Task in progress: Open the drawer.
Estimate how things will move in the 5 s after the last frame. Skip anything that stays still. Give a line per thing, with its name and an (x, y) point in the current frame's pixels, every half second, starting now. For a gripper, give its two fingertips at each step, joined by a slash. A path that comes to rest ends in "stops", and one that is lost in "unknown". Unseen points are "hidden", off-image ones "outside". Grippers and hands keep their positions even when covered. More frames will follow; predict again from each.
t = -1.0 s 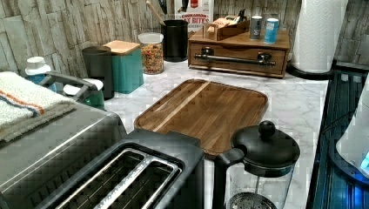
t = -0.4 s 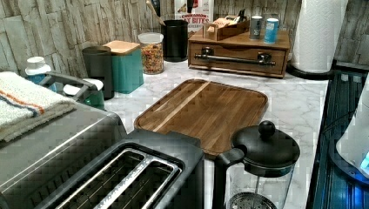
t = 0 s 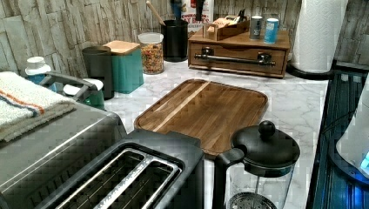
robot gripper: (178, 21)/(198, 20) (207, 36)/(216, 31) (221, 36)/(227, 30) (231, 41)/(236, 34) (226, 49)/(231, 40) (221, 53)/(227, 44) (217, 56)/(224, 47) (218, 62)/(224, 52) (225, 74)/(229, 63) (225, 76)/(229, 65) (219, 80)/(224, 69)

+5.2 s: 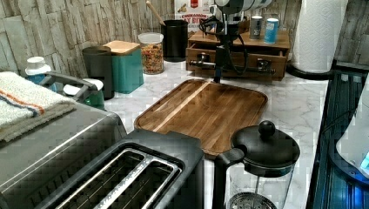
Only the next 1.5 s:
wooden drawer with metal handle: (236, 57) (234, 65) (233, 69) (233, 69)
robot gripper: (216, 83)/(222, 71) (213, 93)/(219, 81) (211, 98)/(217, 85) (210, 98)/(217, 85)

